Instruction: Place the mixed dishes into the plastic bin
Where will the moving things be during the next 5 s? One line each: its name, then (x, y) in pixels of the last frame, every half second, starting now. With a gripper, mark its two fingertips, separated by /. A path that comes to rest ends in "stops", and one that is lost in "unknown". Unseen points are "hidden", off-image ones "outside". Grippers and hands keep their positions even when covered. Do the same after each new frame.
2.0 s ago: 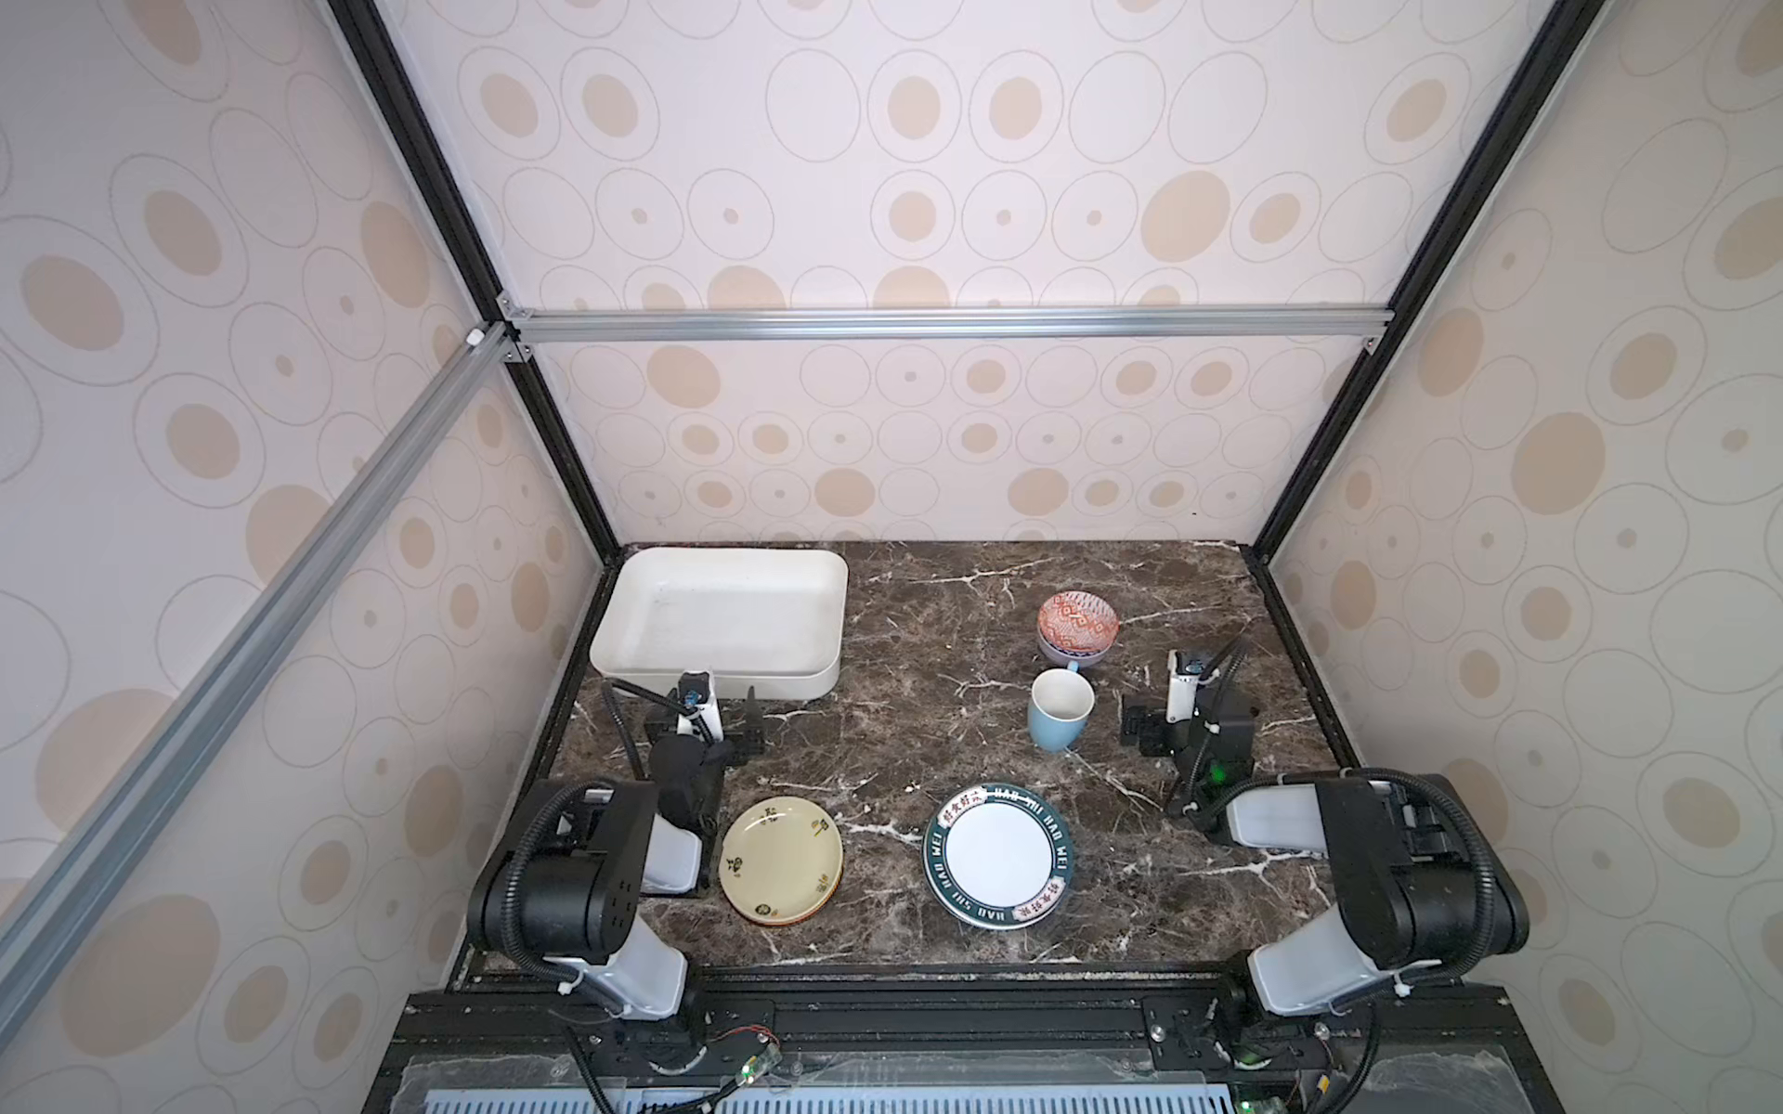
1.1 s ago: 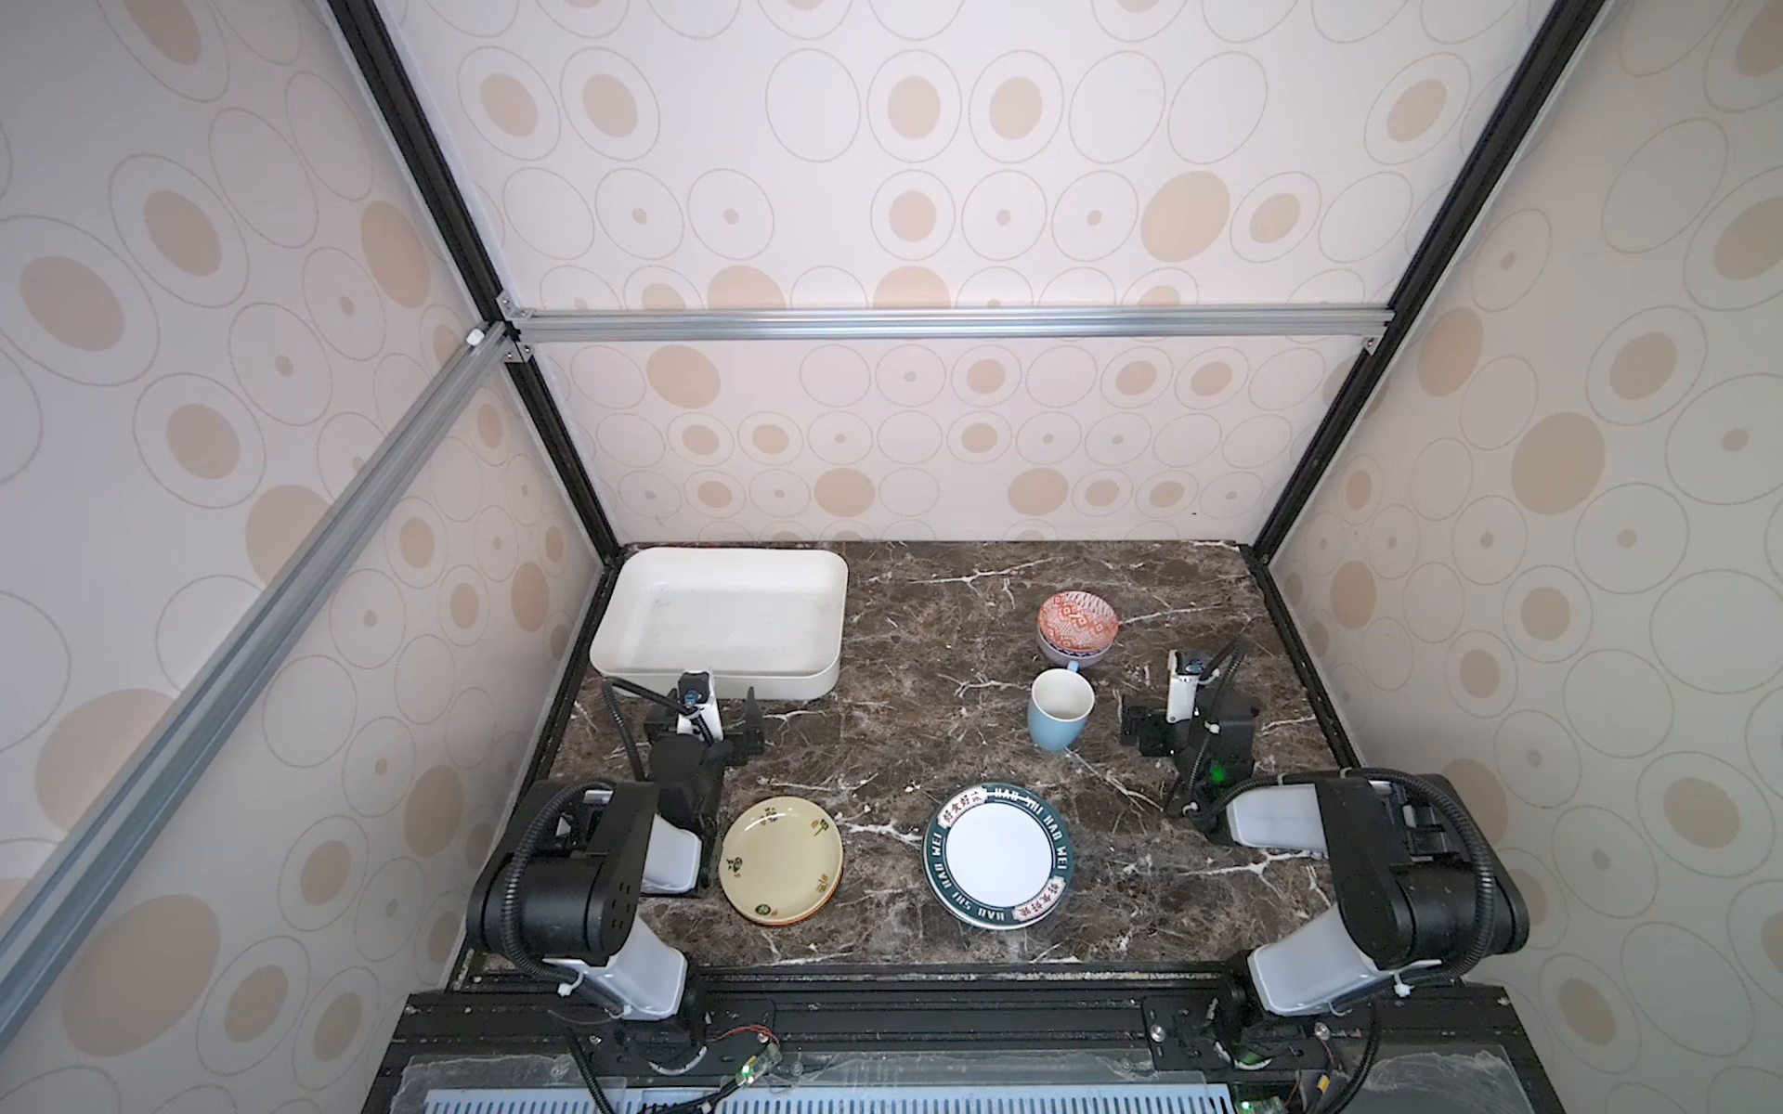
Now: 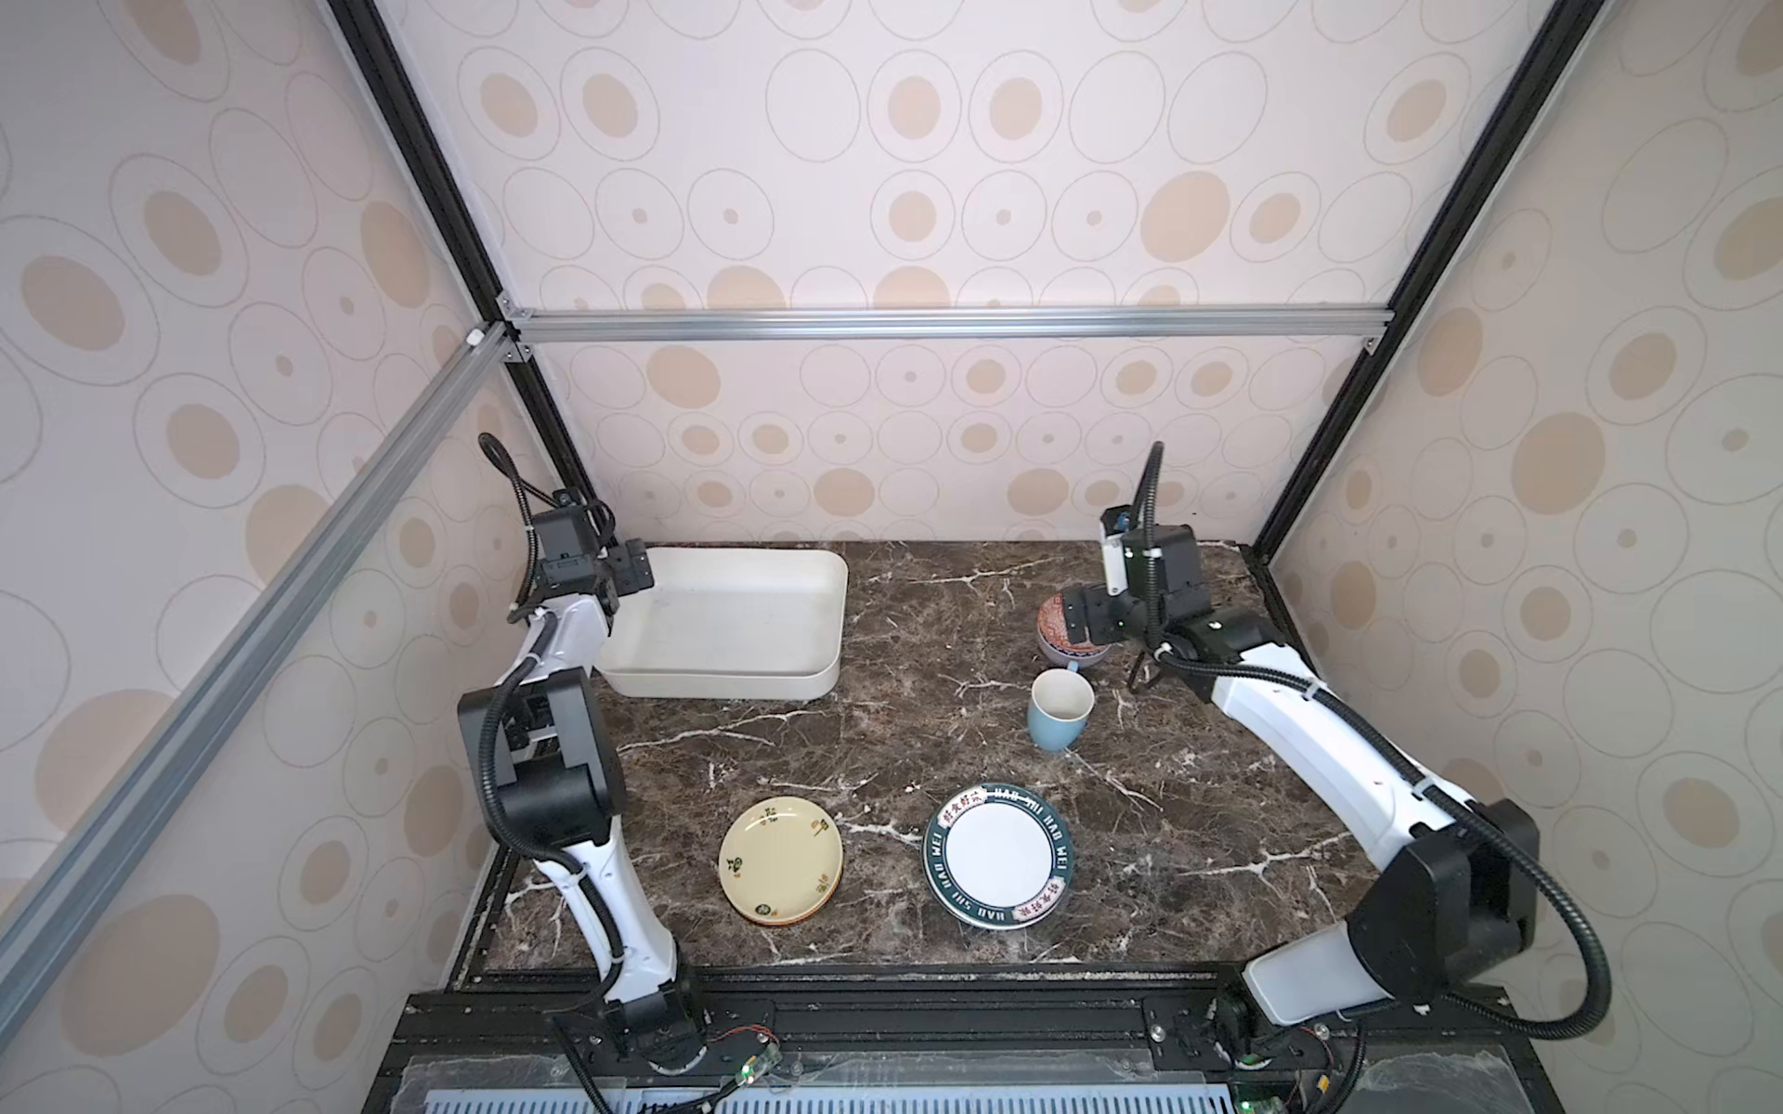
white plastic bin: (722, 621) (722, 621) (722, 621) (766, 602) (805, 613) (866, 643) (883, 657) (897, 663) stops
robot's left gripper: (565, 570)/(633, 555) (573, 619)/(629, 605) (604, 613)/(627, 607) (657, 607)/(661, 607) (699, 613)/(700, 612) (761, 628)/(763, 628) (777, 643)/(778, 643) (785, 656)/(791, 655) (770, 669)/(805, 662) (763, 618)/(803, 613) (759, 594)/(806, 588)
robot's right gripper: (1073, 595)/(1147, 580) (959, 607)/(1026, 586) (964, 620)/(1033, 604) (985, 622)/(1053, 610) (1049, 607)/(1117, 609) (1105, 612)/(1149, 623) (1106, 634)/(1142, 645) (1109, 624)/(1134, 632) (1112, 630)/(1122, 634) (1118, 622)/(1118, 622) (1112, 620)/(1112, 620)

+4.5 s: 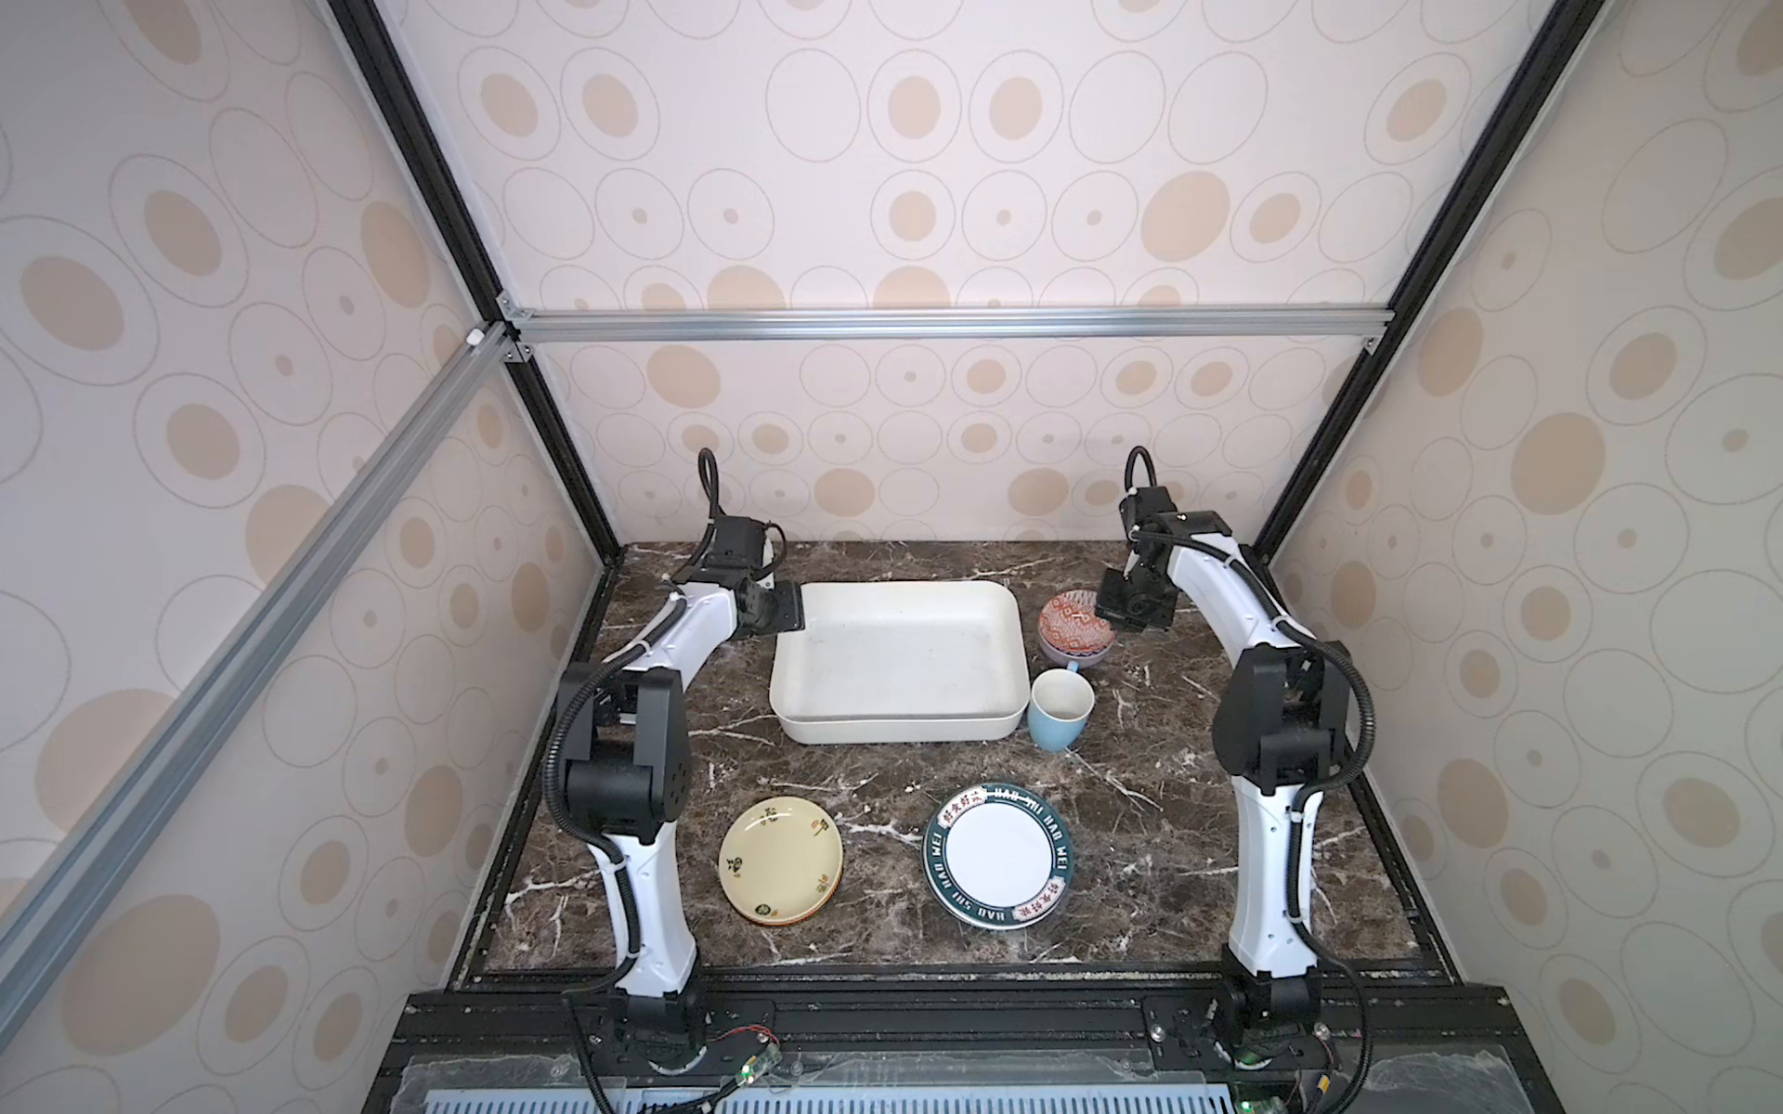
red patterned bowl: (1075, 621) (1072, 613) (1068, 605) (1061, 588) (1017, 549) (972, 593) (969, 604) (967, 621) stops
robot's left gripper: (763, 618)/(803, 613) (759, 594)/(806, 588) (758, 593)/(806, 588) (758, 593)/(805, 587) (757, 578)/(805, 572) (795, 566)/(844, 563) (825, 579)/(875, 579) (827, 583)/(876, 583) (827, 583)/(877, 583) (884, 583)/(937, 593) (906, 597)/(966, 612)
robot's right gripper: (1118, 622)/(1118, 622) (1112, 620)/(1112, 620) (1110, 613)/(1111, 614) (1102, 591)/(1103, 591) (1055, 550)/(1056, 551) (1009, 590)/(1009, 590) (1006, 602)/(1006, 602) (1001, 615)/(1006, 617) (1002, 593)/(1020, 599) (1107, 599)/(1132, 609) (1095, 629)/(1120, 640)

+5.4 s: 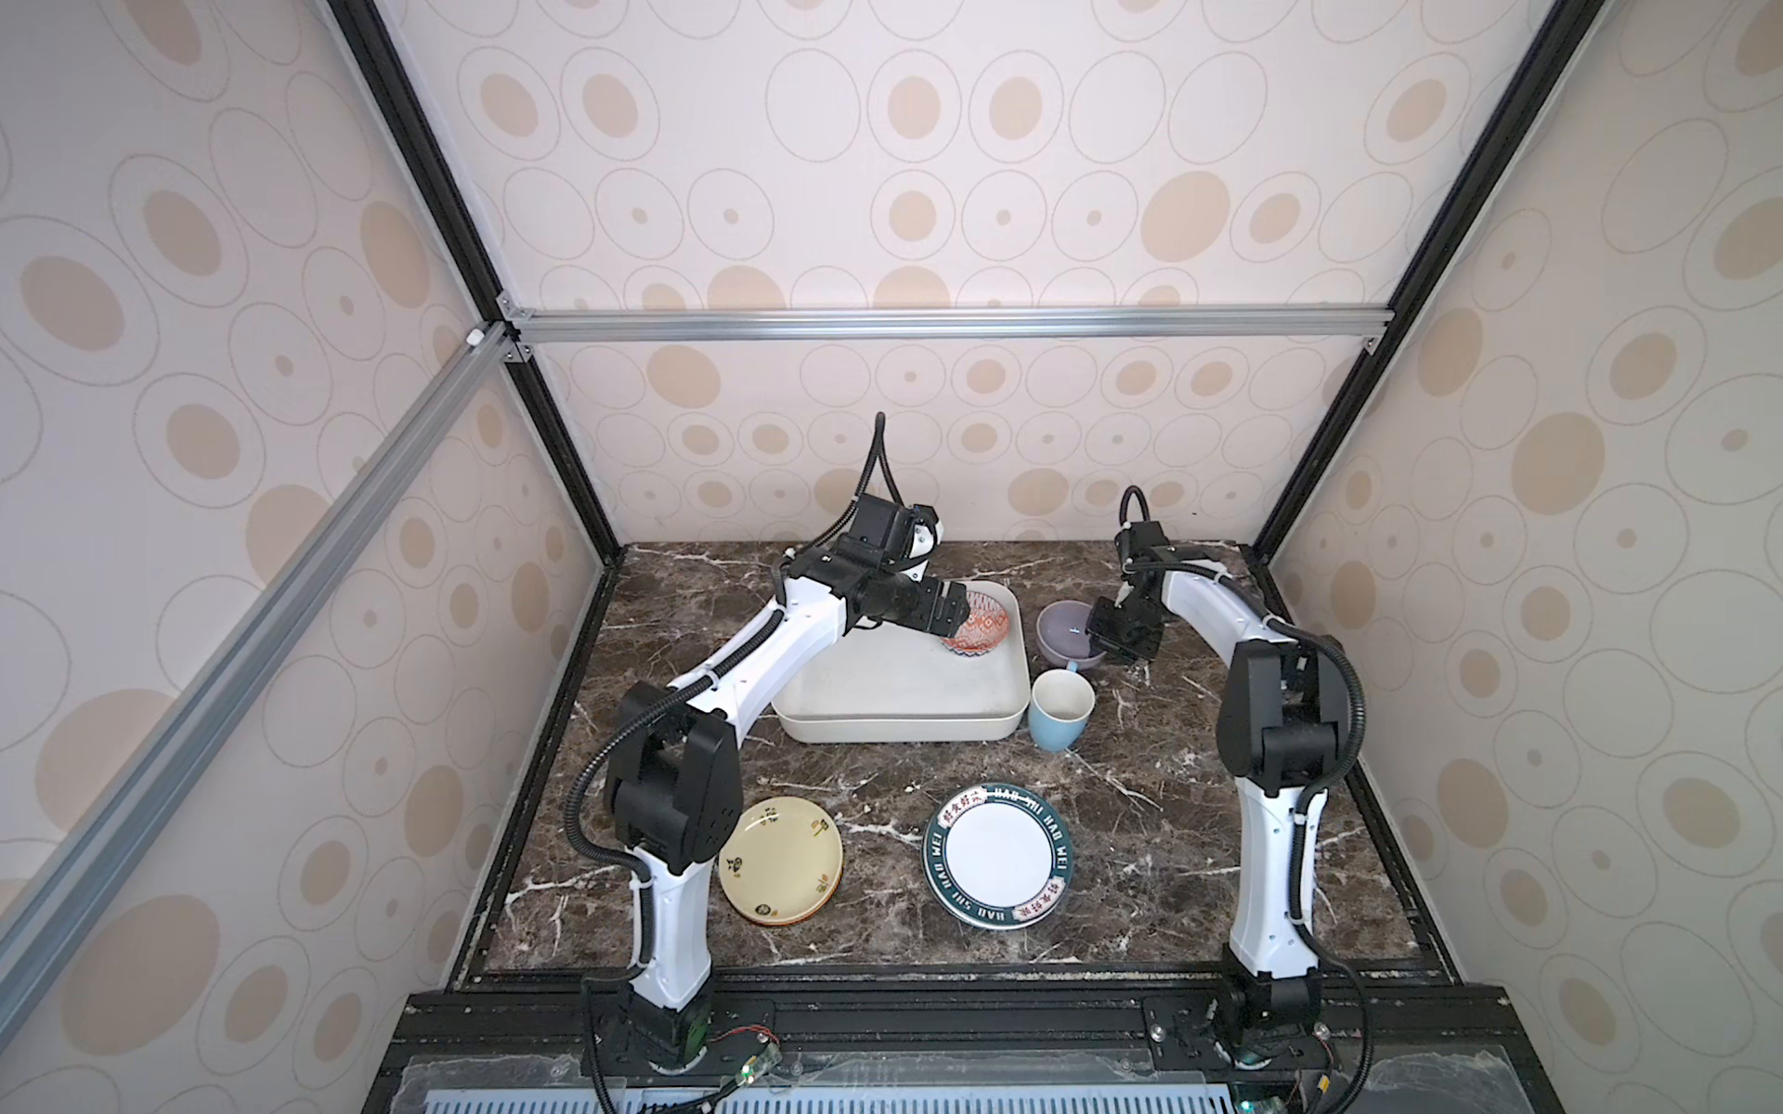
purple bowl: (1073, 635) (1073, 632) (1075, 568) (1006, 587) (966, 600) (967, 608) stops
robot's left gripper: (908, 598)/(968, 613) (904, 588)/(965, 605) (891, 578)/(952, 593) (869, 576)/(930, 588) (846, 585)/(906, 595) (838, 589)/(899, 597) (837, 596)/(898, 605) (843, 597)/(904, 605) (888, 639)/(946, 657) (869, 640)/(931, 661) (867, 622)/(930, 642)
robot's right gripper: (1094, 649)/(1106, 654) (1105, 646)/(1108, 647) (1107, 581)/(1110, 582) (1011, 594)/(1014, 595) (992, 606)/(994, 606) (994, 617)/(998, 619) (988, 608)/(1008, 614) (1044, 605)/(1072, 609) (1074, 703)/(1101, 706) (1087, 701)/(1090, 702) (1099, 694)/(1103, 694)

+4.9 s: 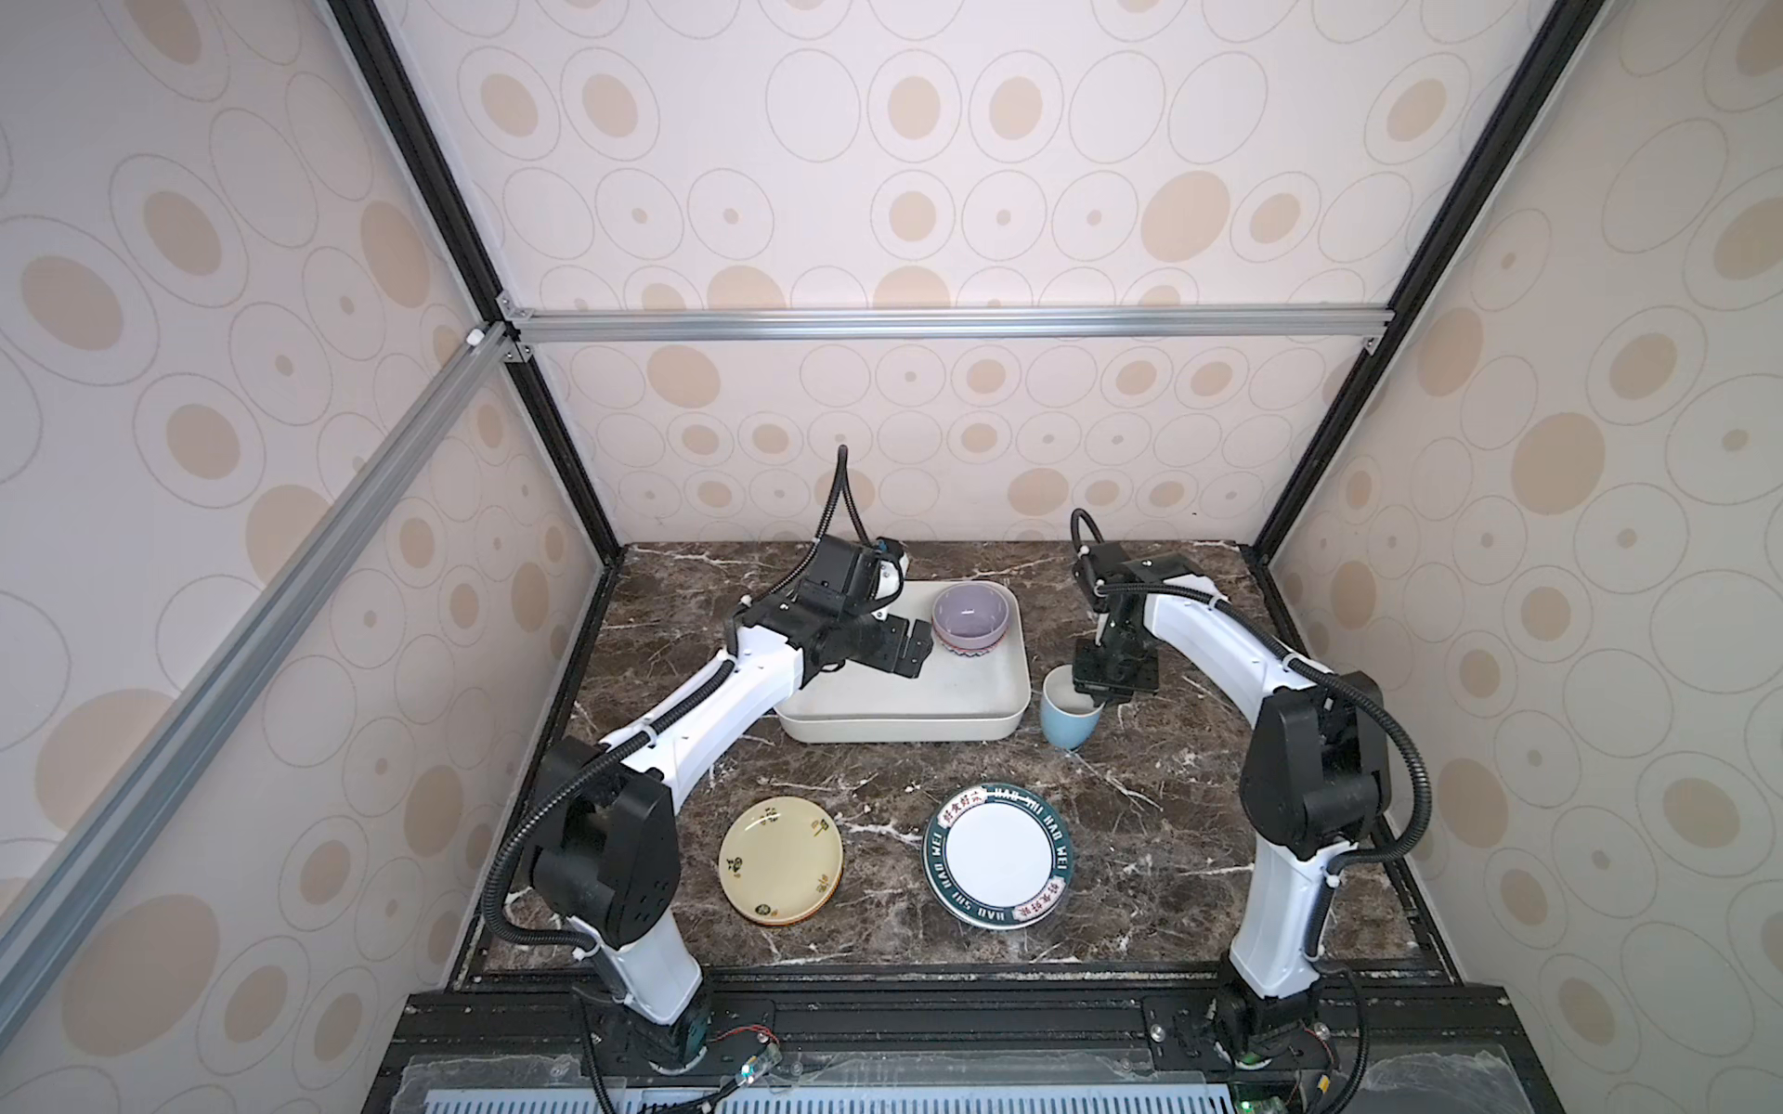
light blue mug: (1073, 705) (1060, 636) (1041, 644) (1021, 663) (1000, 683) (997, 685) (997, 685) (997, 685) hidden hidden hidden
robot's left gripper: (866, 627)/(928, 646) (855, 605)/(917, 621) (811, 613)/(874, 624) (799, 626)/(864, 635) (800, 626)/(864, 634) (789, 623)/(854, 631) (757, 676)/(827, 677) (728, 746)/(799, 732) (718, 790)/(787, 771) (722, 817)/(783, 781) (724, 850)/(781, 806)
robot's right gripper: (1098, 700)/(1101, 700) (1094, 632)/(1097, 633) (1031, 642)/(1033, 642) (1018, 665)/(1020, 665) (1007, 671)/(1028, 671) (1010, 636)/(1036, 638) (1017, 673)/(1046, 674) (1005, 737)/(1035, 737) (963, 782)/(993, 778) (918, 766)/(947, 762) (913, 772)/(941, 766)

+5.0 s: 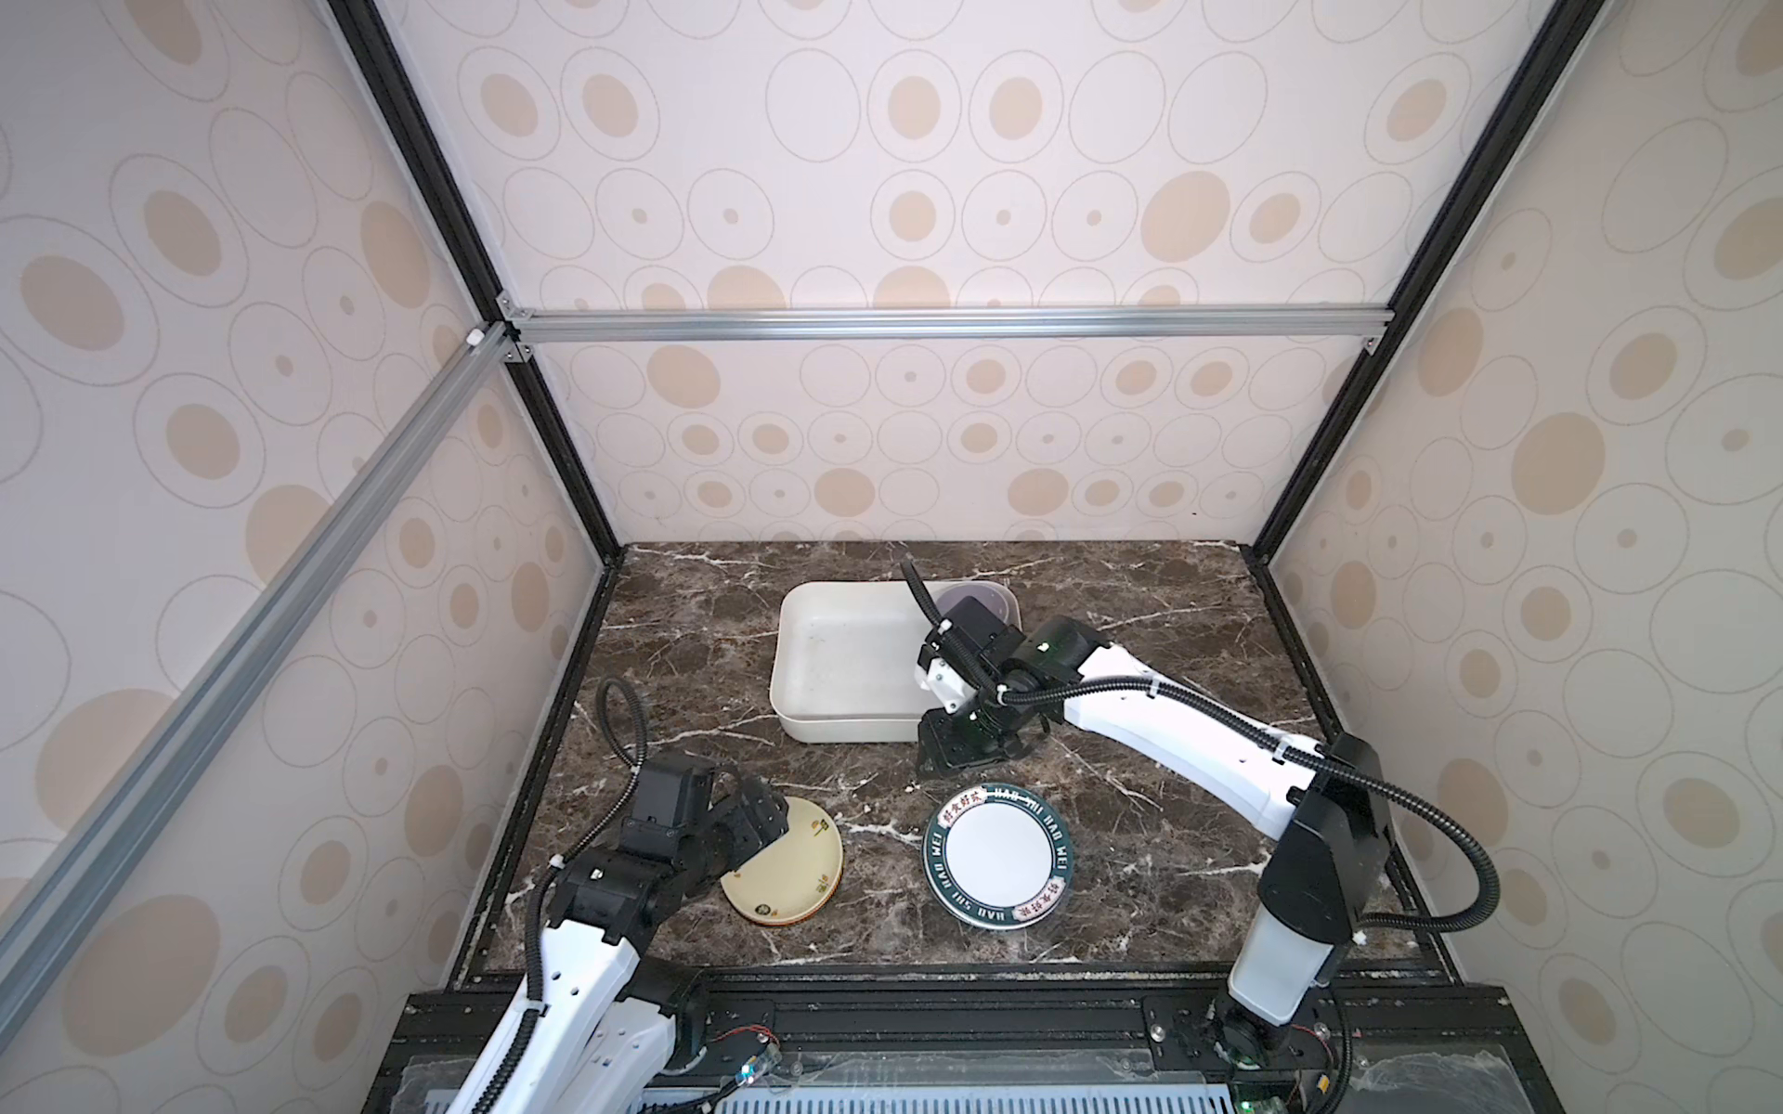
robot's left gripper: (723, 849)/(781, 805) (727, 863)/(784, 818) (712, 866)/(771, 818) (742, 804)/(801, 768) (898, 799)/(960, 804) (925, 817)/(942, 819) (930, 834)/(932, 834) stops
robot's right gripper: (914, 772)/(941, 766) (901, 765)/(928, 760) (903, 768)/(931, 762) (990, 785)/(1020, 781) (1060, 838)/(1095, 841) (1058, 844)/(1091, 848) (1055, 843)/(1087, 847) stops

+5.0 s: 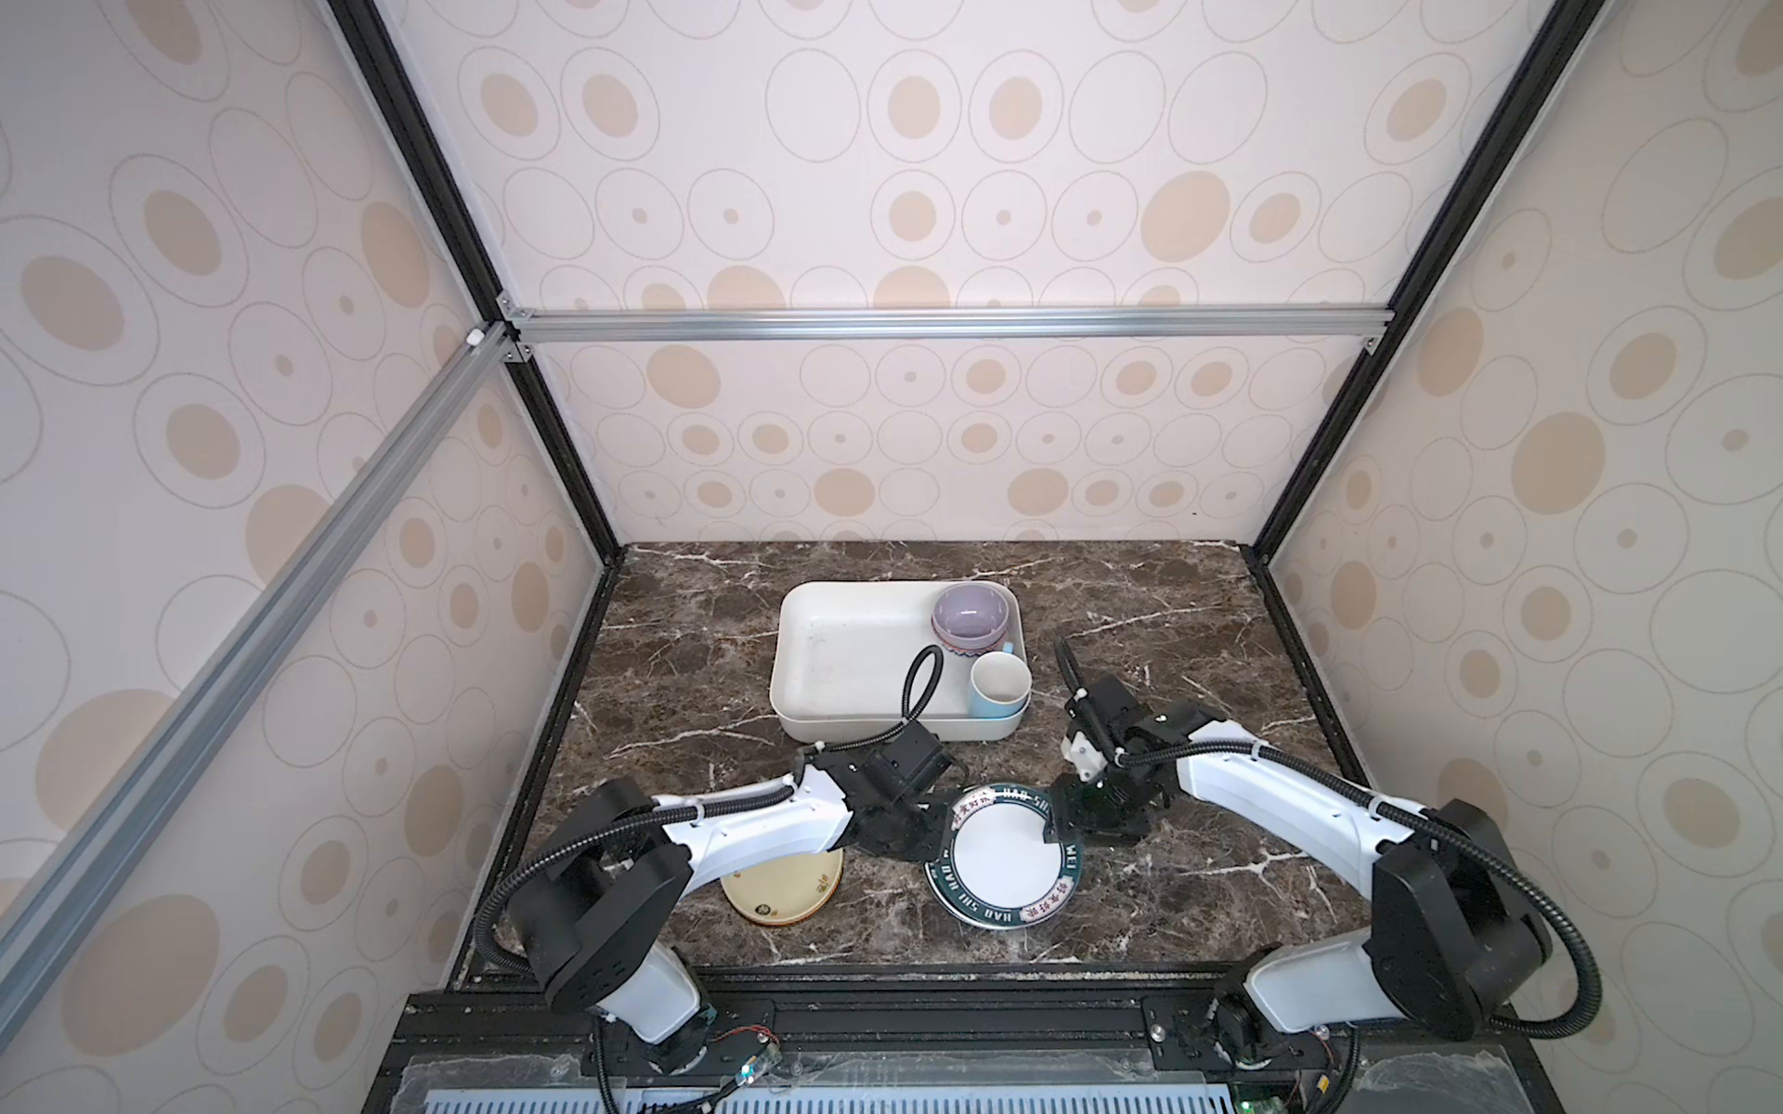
white plate with lettered green rim: (1006, 855) (1006, 851) (1007, 824) (982, 749) (936, 698) (889, 678) (861, 669) stops
robot's left gripper: (934, 846)/(936, 847) (934, 846)/(936, 846) (891, 792)/(931, 793) (808, 712)/(874, 700) (731, 665)/(798, 644) (707, 637)/(772, 617) (723, 646)/(784, 625) (776, 671)/(833, 657) (874, 799)/(903, 801) (911, 849)/(913, 849) (912, 853)/(914, 853)
robot's right gripper: (1043, 836)/(1080, 841) (1056, 837)/(1063, 838) (1059, 806)/(1062, 807) (1045, 740)/(1046, 741) (957, 635)/(959, 636) (916, 647)/(917, 647) (897, 655)/(911, 660) (913, 632)/(939, 636) (1027, 763)/(1056, 764) (1056, 837)/(1077, 840) (1052, 838)/(1081, 841)

